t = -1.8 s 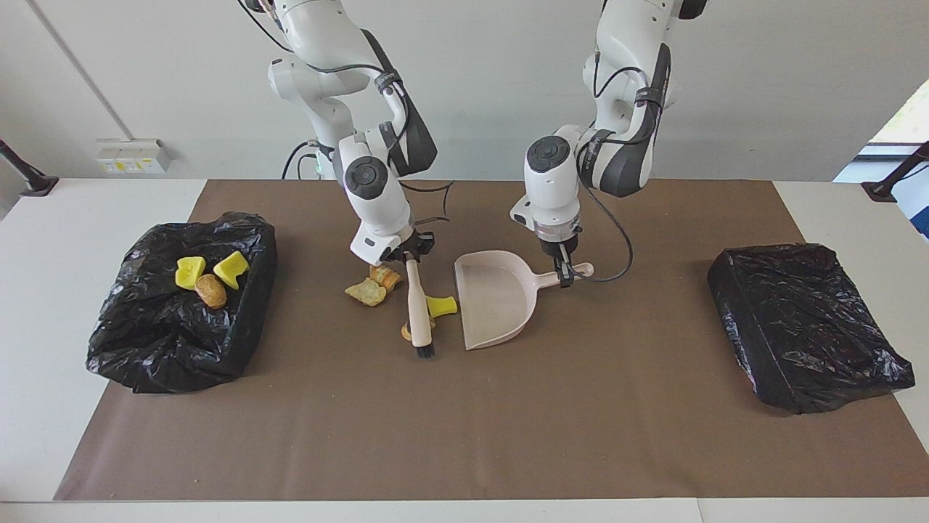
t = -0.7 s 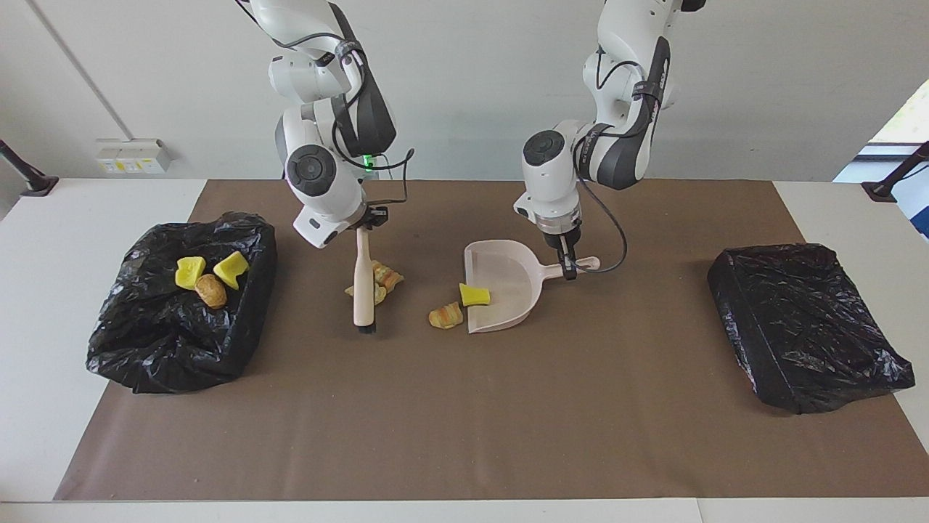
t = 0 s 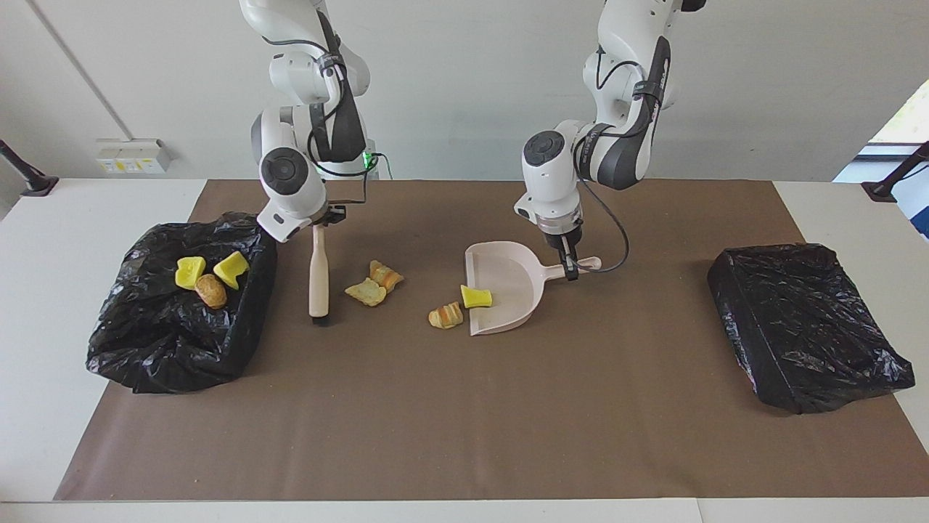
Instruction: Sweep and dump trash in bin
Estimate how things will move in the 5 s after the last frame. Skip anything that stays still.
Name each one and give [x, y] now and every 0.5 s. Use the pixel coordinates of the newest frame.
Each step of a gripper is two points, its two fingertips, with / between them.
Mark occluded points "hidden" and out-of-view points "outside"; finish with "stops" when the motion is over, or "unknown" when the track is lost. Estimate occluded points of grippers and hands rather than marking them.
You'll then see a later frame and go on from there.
beige hand brush: [318, 273] [369, 265] [413, 263] [461, 257] [445, 265] [424, 284] [439, 298] [463, 280] [464, 268] [442, 256] [453, 224]
pink dustpan: [509, 285] [511, 286] [511, 286] [512, 286] [512, 286] [512, 287] [513, 288] [515, 289] [517, 291] [525, 294] [575, 302]
yellow and green sponge: [476, 296] [477, 298] [479, 298] [508, 309] [514, 311] [514, 311] [516, 310] [521, 307] [525, 310] [536, 313] [585, 323]
golden pastry piece: [385, 275] [399, 267] [438, 266] [508, 281] [520, 283] [520, 284] [520, 284] [524, 281] [529, 281] [539, 284] [588, 291]
pale bread chunk: [366, 292] [400, 291] [440, 293] [481, 298] [487, 298] [486, 298] [488, 298] [497, 291] [506, 292] [516, 294] [565, 303]
striped croissant piece: [446, 315] [446, 315] [449, 318] [454, 322] [455, 323] [456, 323] [460, 320] [477, 306] [489, 303] [496, 306] [544, 315]
robot's left gripper: [570, 268]/[573, 279] [571, 268]/[574, 279] [572, 269]/[575, 279] [573, 269]/[576, 280] [573, 269]/[576, 280] [573, 269]/[576, 280] [573, 269]/[576, 280] [573, 269]/[577, 280] [576, 270]/[580, 281] [583, 272]/[587, 283] [640, 281]/[644, 293]
robot's right gripper: [314, 223]/[325, 223] [362, 220]/[373, 219] [410, 221]/[420, 219] [462, 214]/[472, 213] [442, 211]/[452, 209] [387, 251]/[398, 248] [418, 258]/[427, 254] [447, 233]/[457, 230] [446, 224]/[456, 221] [438, 205]/[449, 204] [448, 177]/[458, 177]

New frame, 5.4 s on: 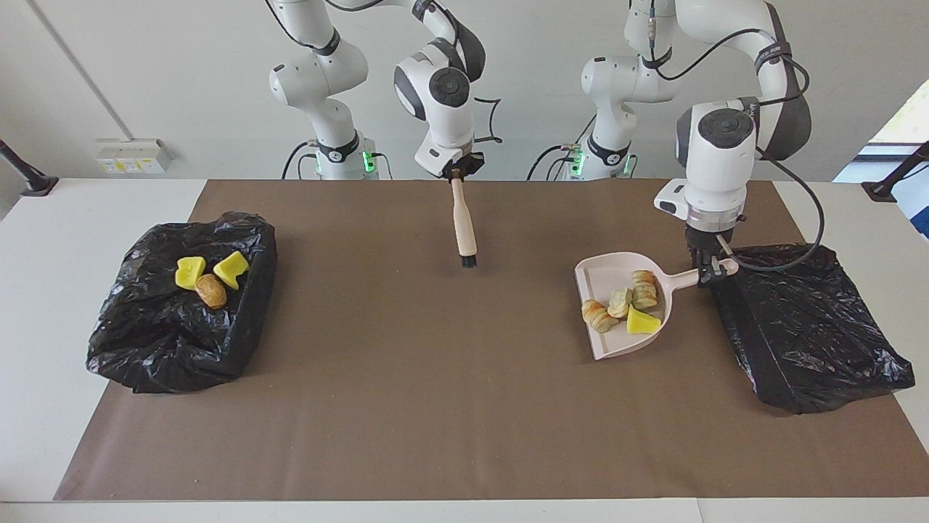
pink dustpan: [629, 301] [647, 297] [732, 274] [812, 265] [864, 280] [883, 296] [896, 290] [891, 281] [826, 288] [727, 317] [628, 343]
yellow and green sponge: [642, 321] [663, 320] [755, 296] [842, 282] [899, 290] [891, 310] [855, 331] [840, 344] stops
golden pastry piece: [643, 289] [661, 286] [746, 262] [819, 250] [861, 261] [847, 279] [816, 291] [804, 302] [800, 304] hidden [800, 304]
pale bread chunk: [620, 302] [638, 298] [725, 275] [804, 263] [852, 276] [841, 302] [792, 298] [765, 288] [765, 288] hidden [765, 288]
striped croissant piece: [598, 315] [616, 311] [704, 289] [785, 280] [838, 297] [837, 329] [815, 345] [807, 351] stops
robot's left gripper: [698, 274]/[704, 286] [717, 273]/[723, 285] [814, 251]/[825, 261] [899, 223]/[913, 233] outside outside outside outside [897, 223]/[915, 233] [771, 249]/[789, 258] [652, 272]/[669, 277]
robot's right gripper: [451, 181]/[461, 180] [436, 181]/[445, 180] [442, 185]/[452, 184] [444, 187]/[454, 187] [451, 192]/[460, 191] [446, 192]/[477, 189] [432, 199]/[469, 197] [398, 210]/[437, 211] [351, 208]/[395, 212] [309, 181]/[356, 187] [252, 156]/[295, 167]

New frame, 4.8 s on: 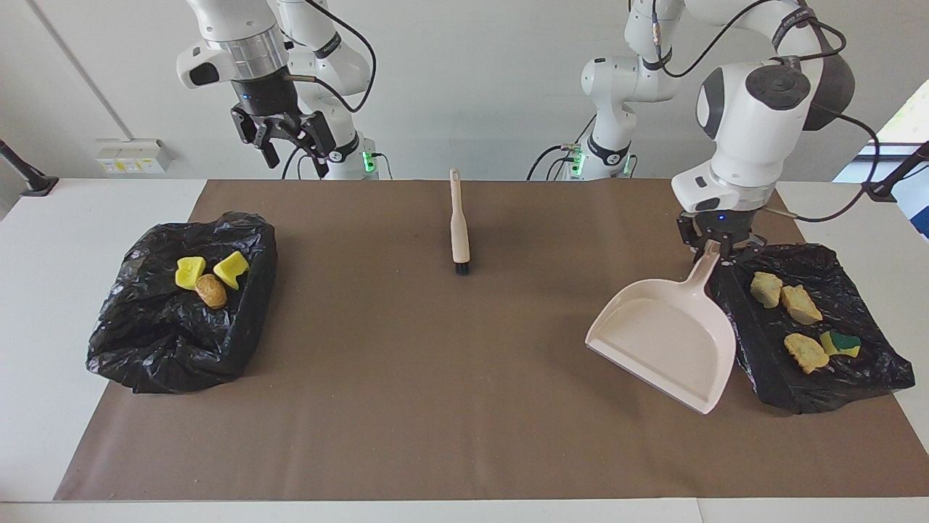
pink dustpan: [668, 336] [565, 355] [502, 366] [472, 370] stops
robot's left gripper: [696, 262]/[713, 269] [571, 289]/[587, 292] [488, 292]/[502, 293] [466, 305]/[481, 305] [463, 307]/[487, 307] [513, 299]/[558, 301] [618, 247]/[669, 252] [704, 190]/[761, 196] [719, 175]/[776, 183] stops
robot's right gripper: [276, 166]/[322, 175] [214, 142]/[258, 150] [224, 133]/[271, 139] [224, 131]/[272, 135] [210, 127]/[257, 131] stops

